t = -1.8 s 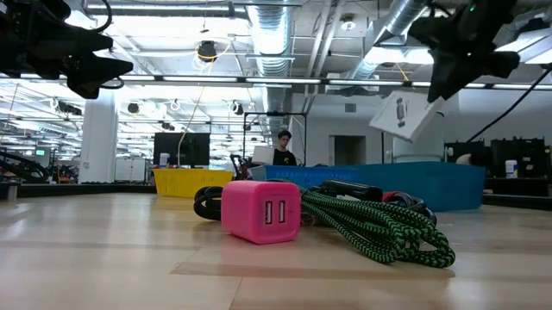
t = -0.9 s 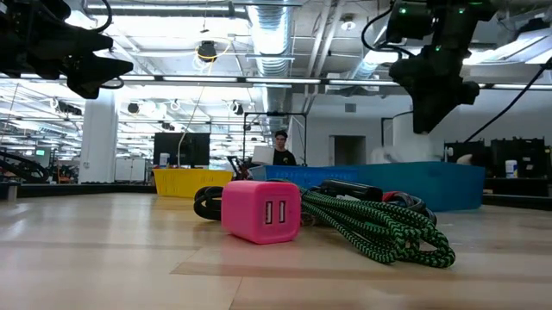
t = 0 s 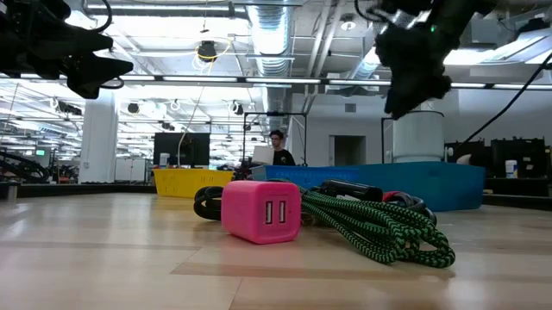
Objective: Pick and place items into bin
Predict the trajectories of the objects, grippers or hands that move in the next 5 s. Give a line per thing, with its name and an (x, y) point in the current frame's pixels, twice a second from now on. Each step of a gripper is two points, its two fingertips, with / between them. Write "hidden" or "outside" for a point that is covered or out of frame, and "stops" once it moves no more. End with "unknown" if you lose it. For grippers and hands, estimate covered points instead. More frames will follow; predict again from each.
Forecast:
robot's left gripper: (132, 68)/(114, 47) (132, 68)/(114, 47) (132, 68)/(114, 47) (132, 69)/(116, 40) (136, 50)/(124, 17) (131, 73)/(136, 51) (136, 48)/(126, 15) (159, 29)/outside (216, 38)/(186, 13) (251, 87)/(201, 75) (277, 66)/(225, 50)
robot's right gripper: (386, 112)/(392, 118) (383, 14)/(378, 32) outside outside/(416, 19) (430, 14)/(425, 33) (426, 28)/(422, 45) (404, 52)/(403, 65) (407, 57)/(406, 70) (415, 71)/(413, 82) (448, 75)/(448, 87) (442, 87)/(443, 96)

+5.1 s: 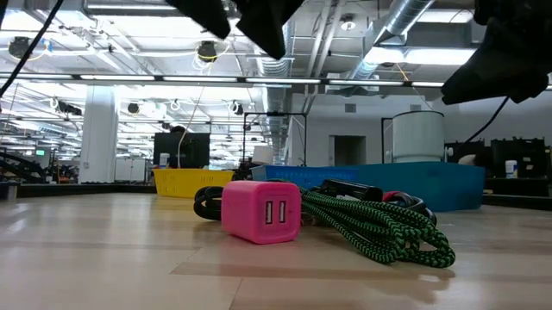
pink USB charger: (260, 212) (260, 212) (260, 212) (260, 212) (260, 212) (260, 212) (260, 212) (248, 213) (256, 213) (247, 211) (233, 189)
robot's left gripper: (281, 55)/(232, 36) (301, 107)/(249, 96) (307, 116)/(244, 107) (294, 152)/(222, 146) (291, 172)/(213, 166) (298, 176)/(222, 173) (298, 178)/(227, 175) (273, 224)/(197, 216) (273, 224)/(203, 215) (264, 222)/(219, 214) (243, 198)/(203, 189)
robot's right gripper: (441, 91)/(443, 100) (443, 103)/(444, 111) (451, 101)/(451, 109) (455, 98)/(454, 107) (460, 91)/(458, 102) stops

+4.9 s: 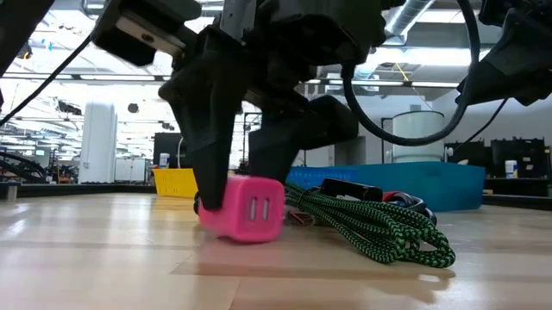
pink USB charger: (241, 209) (210, 134) (259, 75) (248, 76) (227, 91) (220, 98) (192, 146) (179, 167) hidden hidden hidden
robot's left gripper: (254, 215)/(212, 206) (218, 143)/(184, 131) (261, 83)/(247, 76) (249, 75)/(247, 72) (223, 93)/(228, 92) (215, 100)/(221, 99) (188, 146)/(192, 149) (174, 167)/(177, 170) (177, 166)/(180, 171) (178, 150)/(179, 157) (182, 66)/(193, 72)

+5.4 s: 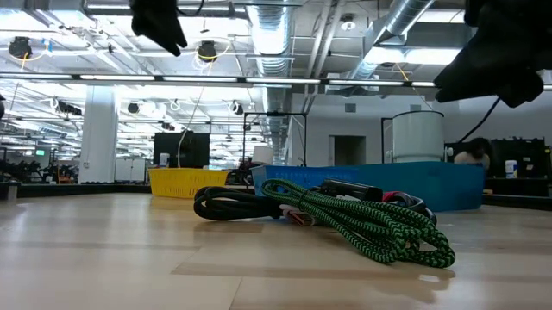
black cable with red tie: (401, 211) (401, 211) (401, 211) (401, 211) (401, 211) (401, 211) (401, 211) (401, 211) (401, 211) (410, 213) (422, 216)
robot's left gripper: (179, 55)/(185, 47) (178, 36)/(169, 11) (166, 23)/outside (156, 32)/(133, 3) (154, 36)/(131, 7) stops
robot's right gripper: (434, 85)/(436, 98) (401, 113)/(404, 125) (369, 85)/(373, 118) (369, 108)/(381, 128) (363, 151)/(376, 165) (366, 157)/(379, 168) (359, 157)/(373, 168) (355, 191)/(369, 197) (349, 203)/(364, 207) (348, 203)/(364, 207) (354, 227)/(370, 229)

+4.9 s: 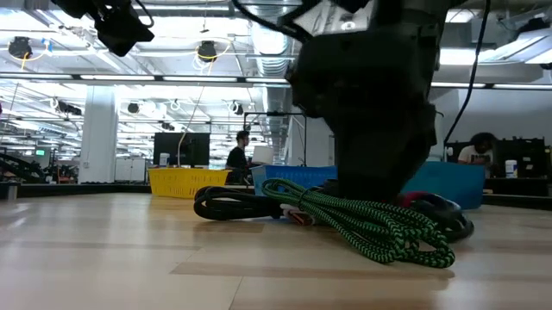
black power adapter: (353, 195) (353, 196) (353, 187) (347, 168) (316, 121) (283, 71) (274, 57) stops
robot's left gripper: (153, 36)/(132, 6) (153, 36)/(132, 6) (154, 36)/(133, 5) (162, 29)/outside (188, 55)/(168, 30) (220, 55)/(193, 30) (239, 30)/outside (247, 45)/(229, 15) (262, 79)/(244, 49) (275, 78)/(256, 45) (276, 74)/(257, 41)
robot's right gripper: (350, 227)/(368, 228) (359, 226)/(370, 227) (357, 211)/(368, 213) (355, 187)/(365, 191) (316, 137)/(326, 147) (283, 75)/(294, 93) (276, 64)/(287, 83) stops

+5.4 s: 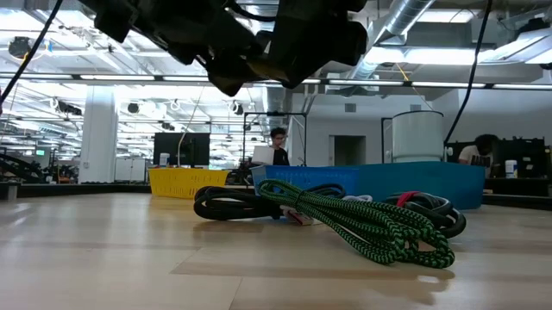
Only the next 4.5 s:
robot's left gripper: (277, 72)/(257, 41) (266, 58)/(245, 27) (266, 49)/(248, 22) (264, 60)/(250, 37) (270, 86)/(257, 67) (269, 72)/(253, 50) (268, 61)/(252, 37) (269, 62)/(258, 47) (264, 56)/(262, 54) (264, 56)/(263, 55)

